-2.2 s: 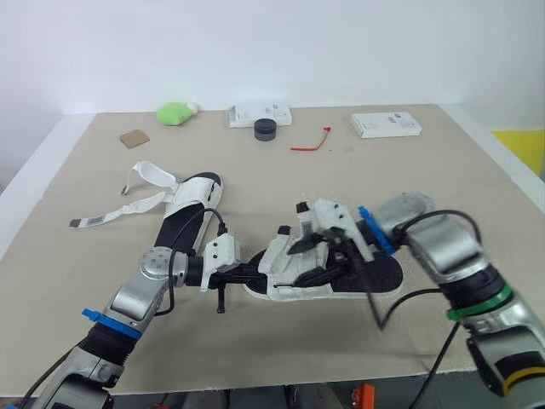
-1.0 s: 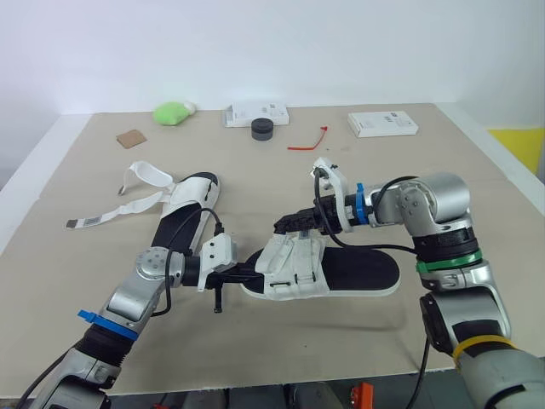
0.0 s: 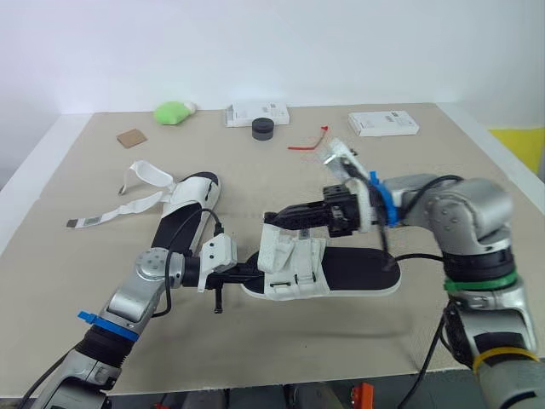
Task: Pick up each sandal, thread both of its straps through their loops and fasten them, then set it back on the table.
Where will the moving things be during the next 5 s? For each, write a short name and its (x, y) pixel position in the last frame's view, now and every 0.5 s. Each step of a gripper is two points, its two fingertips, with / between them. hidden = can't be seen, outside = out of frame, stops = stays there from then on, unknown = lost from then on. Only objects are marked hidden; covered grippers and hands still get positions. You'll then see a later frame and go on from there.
right gripper: (270, 220)/(269, 217) (280, 296)/(282, 292) (299, 334)/(298, 321) (324, 347)/(314, 313) (304, 340)/(299, 329) (286, 333)/(287, 339) (283, 316)/(286, 317) (279, 266)/(282, 268) (279, 248)/(282, 249) (276, 257)/(280, 258) (274, 259)/(277, 260)

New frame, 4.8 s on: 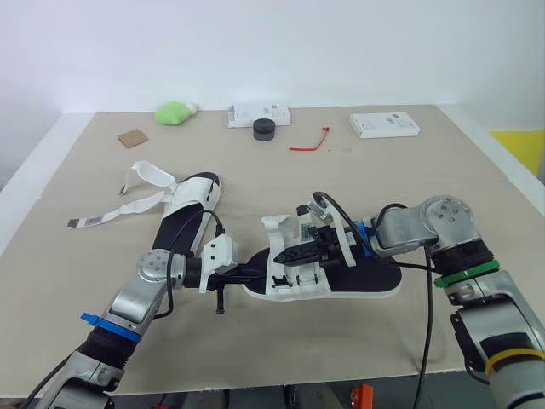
white and black sandal: (320, 271) (320, 271) (320, 271) (320, 271) (320, 271) (320, 271) (320, 271) (320, 271) (318, 267) (316, 263) (314, 258)
right gripper: (273, 260)/(277, 261) (275, 258)/(278, 259) (275, 257)/(278, 258) (274, 260)/(277, 261) (276, 272)/(280, 272) (277, 288)/(280, 286) (274, 299)/(277, 293) (303, 335)/(307, 312) (306, 331)/(313, 304) (300, 317)/(312, 289) (293, 307)/(308, 280)

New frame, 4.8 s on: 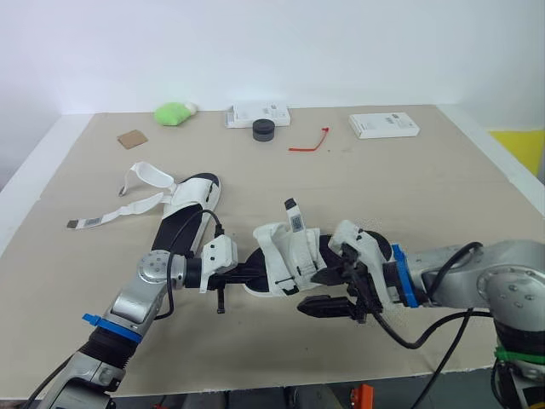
left gripper: (270, 277)/(270, 272) (271, 276)/(271, 271) (271, 275)/(271, 270) (271, 275)/(271, 270) (271, 274)/(271, 269) (272, 274)/(272, 269) (272, 273)/(272, 268) (272, 272)/(272, 267) (272, 272)/(272, 267) (272, 273)/(272, 267) (269, 264)/(269, 259)
right gripper: (297, 308)/(311, 279) (286, 307)/(303, 282) (281, 305)/(299, 282) (280, 290)/(294, 273) (277, 267)/(287, 259) (275, 245)/(279, 244) (275, 233)/(277, 236) (277, 228)/(279, 231) (276, 222)/(279, 225) (272, 216)/(276, 219) (316, 248)/(320, 233)

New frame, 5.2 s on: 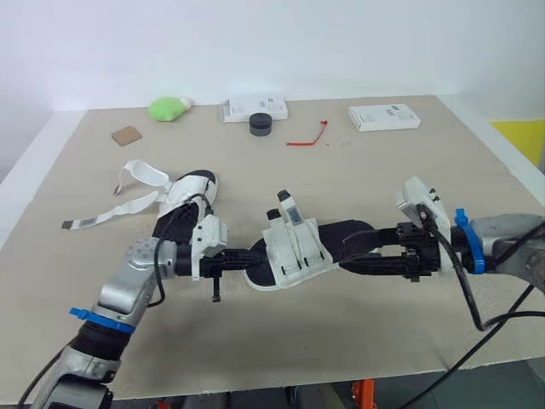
white and black sandal: (310, 252) (310, 252) (314, 249) (325, 241) (375, 218) (378, 210) stops
left gripper: (267, 260)/(267, 255) (237, 251)/(237, 247) (221, 248)/(220, 244) (226, 253)/(224, 249) (234, 246)/(232, 243) (235, 247)/(233, 244) (211, 247)/(208, 243) (192, 243)/(182, 238) (196, 230)/(165, 218) (216, 221)/(178, 207) (220, 210)/(186, 201)
right gripper: (339, 265)/(342, 241) (329, 273)/(334, 248) (323, 270)/(330, 247) (325, 251)/(333, 236) (356, 212)/(372, 202) (351, 209)/(377, 197) (331, 237)/(347, 216) (316, 256)/(323, 228) (315, 243)/(325, 216) (312, 239)/(325, 213) (310, 231)/(326, 202)

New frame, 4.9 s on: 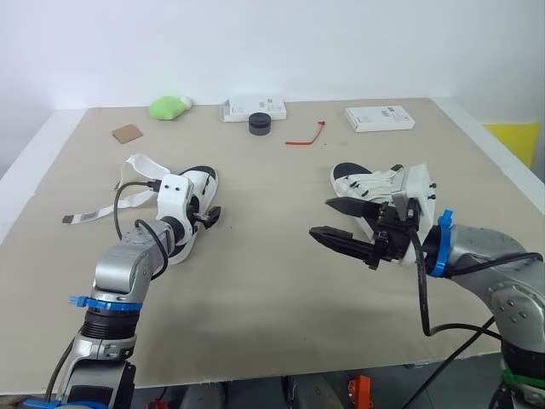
white and black sandal: (178, 213) (190, 220) (202, 227) (216, 249) (228, 281) (232, 276) (237, 274) (244, 272) (243, 272) (241, 272) (236, 274)
left gripper: (220, 208)/(184, 199) (224, 220)/(195, 209) (228, 231)/(206, 219) (230, 264)/(219, 248) (234, 304)/(229, 283) (247, 305)/(235, 275) (236, 311)/(226, 267) (206, 304)/(214, 261) (192, 295)/(206, 249) (199, 306)/(199, 265) (207, 306)/(204, 267)
right gripper: (309, 231)/(325, 202) (314, 231)/(329, 202) (318, 230)/(333, 201) (322, 230)/(334, 202) (322, 240)/(332, 210) (322, 245)/(330, 214) (321, 251)/(328, 221) (319, 259)/(323, 236) (317, 258)/(318, 248) (298, 260)/(299, 254) (287, 265)/(287, 260)

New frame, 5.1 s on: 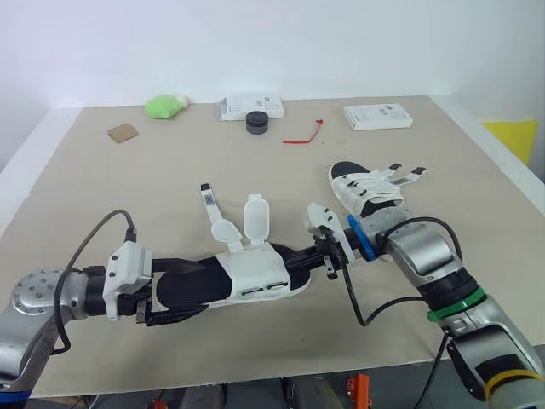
left gripper: (209, 306)/(205, 267) (213, 305)/(210, 266) (215, 304)/(214, 265) (218, 284)/(217, 248) (233, 238)/(221, 219) (229, 198)/(216, 199) (199, 214)/(191, 216) (214, 228)/(203, 236) (221, 206)/(210, 219) (231, 196)/(223, 204) (241, 185)/(236, 190)

